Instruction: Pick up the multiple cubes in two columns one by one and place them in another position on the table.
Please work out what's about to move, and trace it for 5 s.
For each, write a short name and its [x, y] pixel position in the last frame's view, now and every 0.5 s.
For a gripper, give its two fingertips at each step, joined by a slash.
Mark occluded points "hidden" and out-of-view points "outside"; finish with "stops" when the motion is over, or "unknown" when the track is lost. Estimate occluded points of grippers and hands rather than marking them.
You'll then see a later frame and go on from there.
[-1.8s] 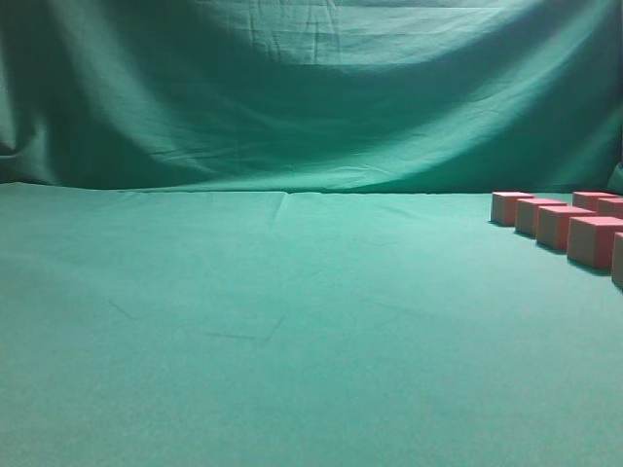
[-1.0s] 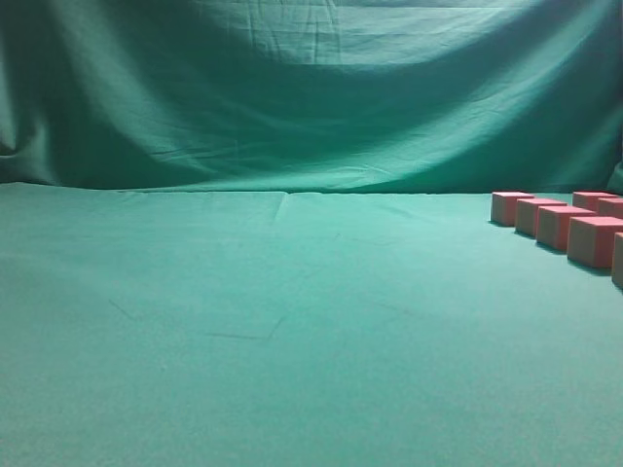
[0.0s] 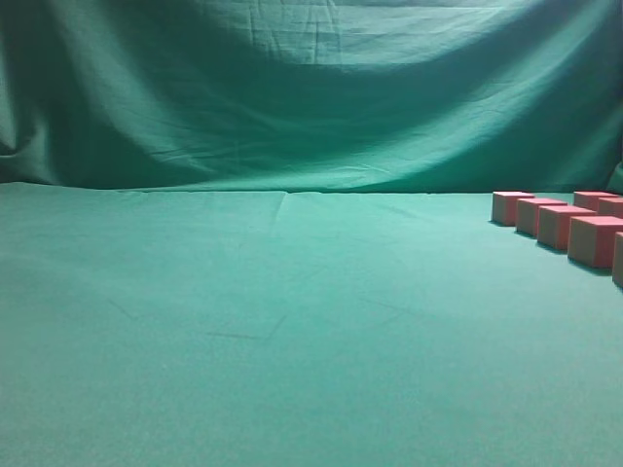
pink cube: [619, 261] [619, 261] [619, 261] [619, 261] [619, 261] [619, 261] [619, 261] [620, 260] [584, 171] [501, 83] [429, 127]
black robot gripper: outside outside outside outside outside [577, 199]/[621, 193] [576, 239]/[621, 229] [600, 266]/[621, 255] [565, 176]/[602, 168] [476, 87]/[527, 80] [410, 130]/[448, 124]

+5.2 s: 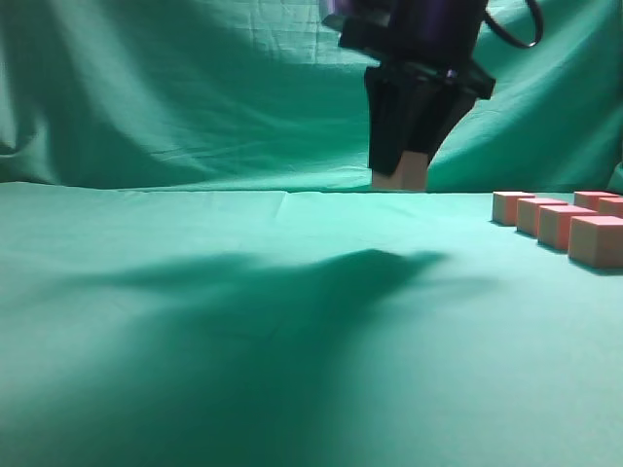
pink cube: [399, 171] [373, 195] [382, 223] stops
black robot gripper: [382, 174]/[417, 168] [358, 200]/[389, 192] [364, 230]/[398, 221] [337, 242]/[412, 229] outside outside outside outside outside outside outside

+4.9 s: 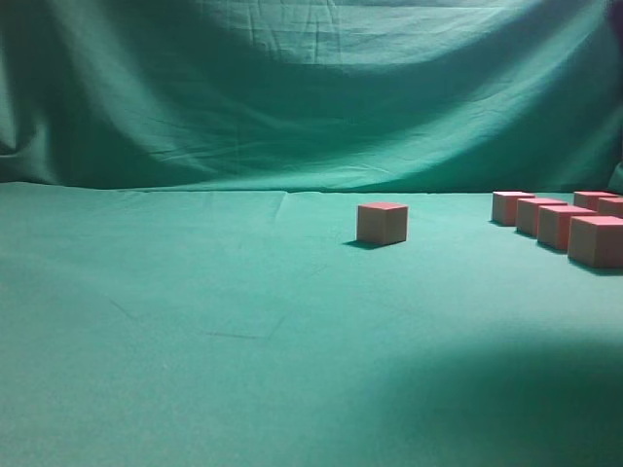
pink cube: hidden [354, 56] [311, 161] [307, 171] [320, 182] [327, 214] [323, 214] stops
black robot gripper: outside [324, 74]/[378, 68] [286, 178]/[334, 179] [285, 186]/[330, 188] [298, 198]/[341, 198] [306, 231]/[348, 229] [302, 230]/[345, 229] [267, 224]/[346, 226] [271, 154]/[346, 151] [266, 59]/[339, 55] outside

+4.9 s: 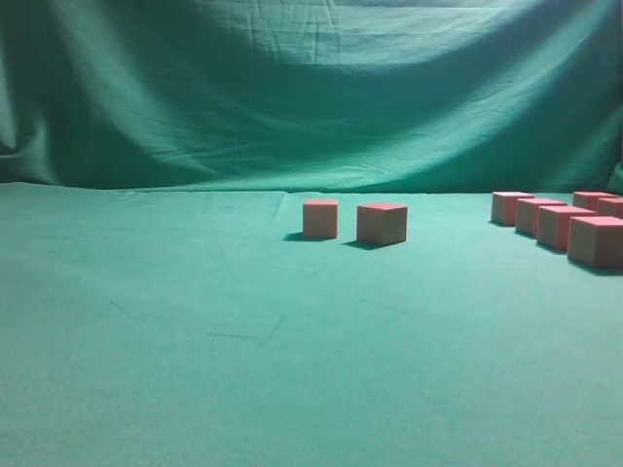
pink cube: [599, 242] [599, 242] [599, 242] [599, 242] [604, 238] [565, 183] [355, 48] [268, 132] [258, 183] [259, 207] [261, 211]
black robot gripper: outside outside outside [575, 236]/[621, 224] [577, 248]/[621, 238] [533, 204]/[582, 195] [324, 65]/[378, 58] [240, 148]/[288, 147] [233, 200]/[276, 197] [236, 224]/[278, 220] [238, 228]/[281, 223]

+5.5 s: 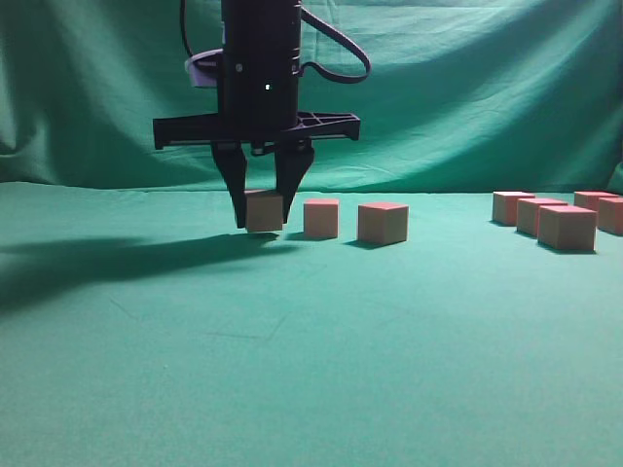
black robot gripper: [241, 228]/[284, 223] [224, 227]/[282, 222] [228, 225]/[285, 218] [225, 168]/[281, 163] [224, 134]/[278, 130] outside outside outside outside outside outside

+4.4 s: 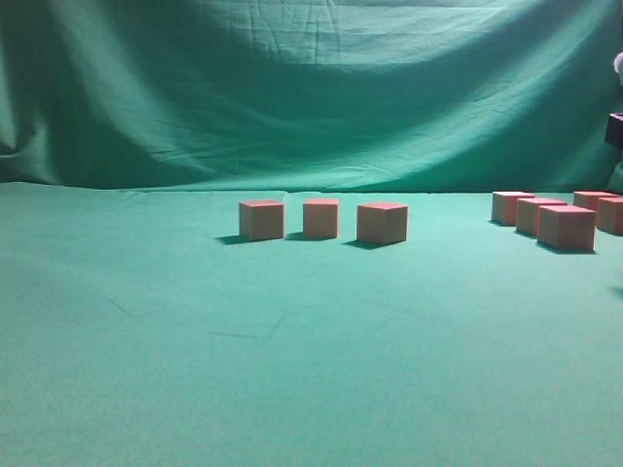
pink cube: hidden hidden [388, 54] [300, 107] [203, 168] [212, 192] [221, 216] [223, 217] [223, 228] stops
black robot gripper: outside outside [362, 57]/[413, 57] [273, 111]/[325, 114] [176, 171]/[229, 177] [186, 196]/[238, 200] [196, 221]/[247, 223] [198, 222]/[247, 224] [199, 233]/[248, 233] [174, 233]/[261, 235] [151, 186]/[258, 192]

